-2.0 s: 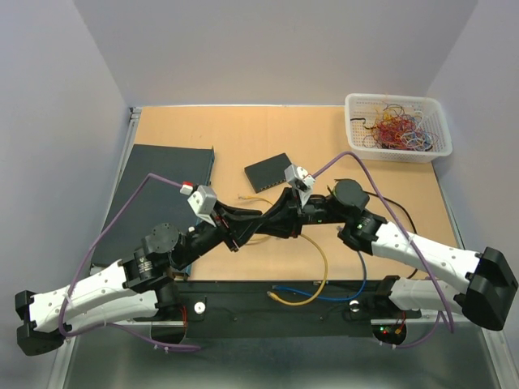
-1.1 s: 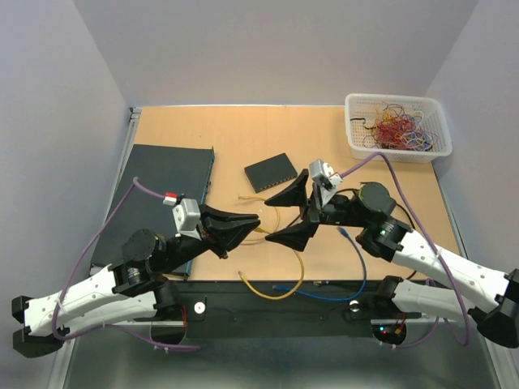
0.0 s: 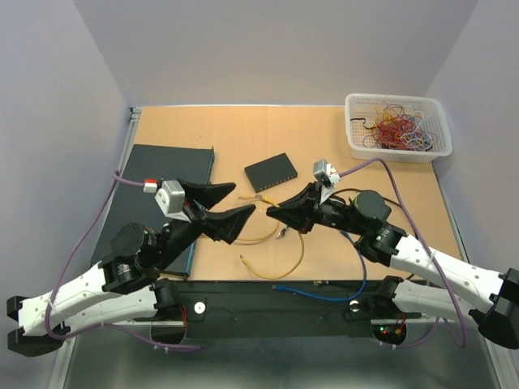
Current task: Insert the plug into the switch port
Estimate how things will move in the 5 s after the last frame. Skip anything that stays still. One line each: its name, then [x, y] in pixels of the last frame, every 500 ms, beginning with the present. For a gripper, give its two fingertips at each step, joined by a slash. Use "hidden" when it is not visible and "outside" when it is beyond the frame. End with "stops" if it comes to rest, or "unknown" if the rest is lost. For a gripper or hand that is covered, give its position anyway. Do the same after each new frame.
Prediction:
yellow ethernet cable: [302, 248] [298, 241] [295, 241] [289, 240] [279, 236] [271, 236] [265, 246] [261, 254] [259, 254] [269, 252] [283, 242]
robot's left gripper: [238, 184]/[257, 203] [244, 172]/[265, 177] [261, 170]/[275, 172] [271, 170]/[276, 171] [273, 172]/[273, 172] [252, 196]/[252, 196] [249, 209]/[249, 210] [251, 213]/[251, 214] [250, 212]/[250, 213] [256, 205]/[256, 207] [262, 193]/[266, 206]
robot's right gripper: [266, 209]/[266, 209] [280, 191]/[280, 191] [279, 193]/[279, 193] [277, 193]/[277, 193] [269, 201]/[275, 197] [278, 239]/[277, 220] [255, 234]/[255, 227] [248, 229]/[248, 224] [247, 228]/[247, 224] [254, 221]/[254, 217] [267, 210]/[268, 208]

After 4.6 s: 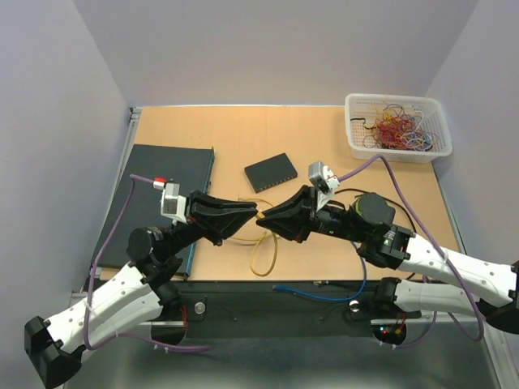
yellow ethernet cable: [271, 251] [286, 240] [310, 212] [340, 213] [341, 227] [315, 251] [307, 247] stops
robot's left gripper: [258, 204]/[258, 205] [260, 188]/[268, 204] [248, 166]/[265, 170] [245, 160]/[260, 161] [244, 159]/[258, 159] [243, 146]/[255, 145] [248, 153]/[259, 152] [252, 164]/[261, 162] [252, 170]/[260, 168] stops
robot's right gripper: [256, 218]/[256, 215] [273, 203]/[275, 201] [307, 175]/[311, 174] [373, 162]/[376, 161] [301, 218]/[304, 216] [293, 216]/[296, 215] [276, 208]/[278, 207] [272, 201]/[274, 200] [281, 196]/[284, 195] [275, 201]/[277, 199] [274, 201]/[276, 200]

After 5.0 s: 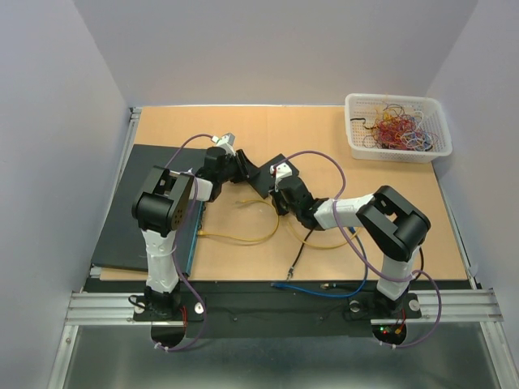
yellow ethernet cable: [309, 245] [309, 245] [309, 244] [309, 244] [308, 243] [307, 241] [307, 237] [309, 236] [315, 239] [319, 239] [319, 239]
robot's left gripper: [252, 172]/[260, 170] [252, 172]/[259, 170] [252, 172]/[259, 170] [252, 172]/[260, 170] [253, 173]/[260, 172] [252, 173]/[259, 173] [250, 169]/[257, 169] [249, 174]/[255, 173] [237, 152]/[246, 151] [262, 217]/[270, 219] [273, 256]/[282, 260]
robot's right gripper: [274, 201]/[276, 200] [276, 200]/[278, 199] [275, 199]/[277, 198] [272, 200]/[274, 199] [272, 200]/[274, 199] [269, 199]/[271, 198] [267, 192]/[269, 191] [263, 203]/[275, 195] [274, 196]/[297, 189] [296, 189]/[323, 187] [300, 191]/[327, 189]

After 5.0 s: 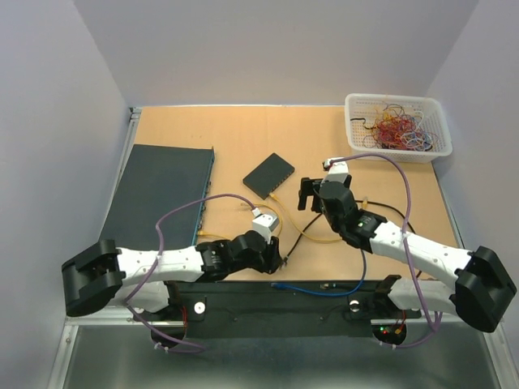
yellow ethernet cable: [319, 239] [319, 239] [319, 239] [320, 236] [321, 233] [322, 230] [322, 228] stops
black ethernet cable: [373, 224] [373, 224] [373, 224] [370, 226] [361, 233] [356, 238] [358, 236] [361, 234] [362, 233] [360, 235] [338, 227]
robot's left gripper: [273, 256]/[282, 260] [280, 264]/[290, 270] [286, 263]/[288, 264] [278, 268]/[280, 269] [267, 261]/[269, 262] [256, 244]/[257, 245] [256, 243]/[256, 243] [261, 291]/[272, 297] [283, 297]/[295, 304] [287, 297]/[287, 297] [250, 259]/[250, 259]
robot's right gripper: [300, 191]/[327, 189] [303, 193]/[330, 191] [305, 196]/[332, 194] [282, 221]/[298, 204] [275, 257]/[273, 235] [256, 275]/[258, 247] [250, 251]/[265, 225] [298, 205]/[329, 198] [293, 210]/[325, 203] [293, 212]/[324, 203] [249, 244]/[269, 216]

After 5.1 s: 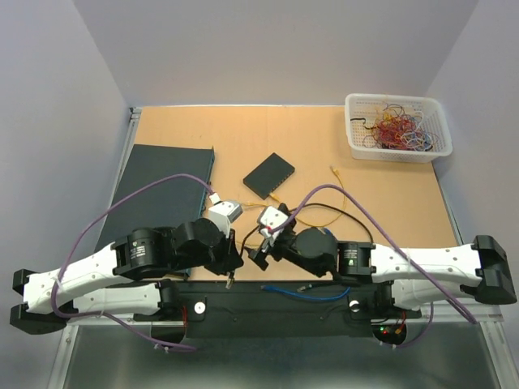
black ethernet cable: [332, 225] [332, 220] [332, 215] [332, 218] [331, 219] [330, 227] [329, 230] [334, 232] [341, 233] stops
robot's left gripper: [242, 262]/[242, 262] [242, 256]/[242, 256] [247, 257]/[247, 257] [243, 258]/[243, 258] [243, 259]/[243, 259] [246, 258]/[246, 258] [239, 254]/[248, 260] [220, 221]/[241, 227] [219, 213]/[236, 216] [223, 212]/[237, 215] [231, 213]/[235, 214]
robot's right gripper: [242, 248]/[260, 219] [249, 253]/[264, 220] [242, 251]/[256, 220] [243, 256]/[256, 222] [237, 247]/[252, 215] [243, 232]/[243, 230] [240, 236]/[240, 236] [258, 214]/[258, 214] [259, 211]/[259, 211] [253, 213]/[253, 213] [252, 215]/[252, 215]

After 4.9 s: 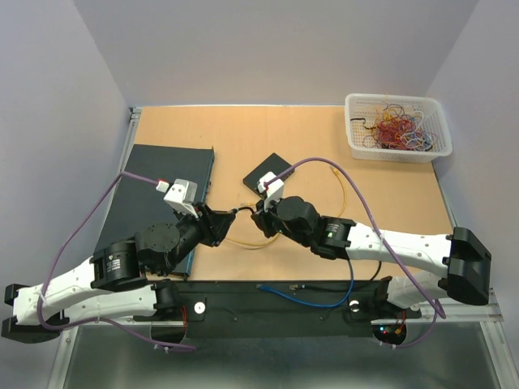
black ethernet cable: [341, 232] [341, 232] [348, 231] [352, 229] [357, 228] stops
robot's left gripper: [229, 213]/[235, 214] [232, 213]/[234, 214] [242, 221]/[244, 222] [245, 220]/[247, 220] [248, 218]/[250, 218] [249, 218]/[251, 219] [249, 218]/[251, 218] [249, 218]/[251, 218] [248, 218]/[250, 218] [248, 216]/[250, 217] [246, 214]/[255, 217]
robot's right gripper: [252, 214]/[252, 214] [253, 220]/[254, 219] [250, 229]/[266, 208] [252, 226]/[261, 209] [251, 224]/[258, 212] [250, 222]/[255, 212] [250, 220]/[255, 211] [250, 221]/[255, 210] [249, 221]/[255, 209] [250, 217]/[251, 215] [255, 213]/[255, 213]

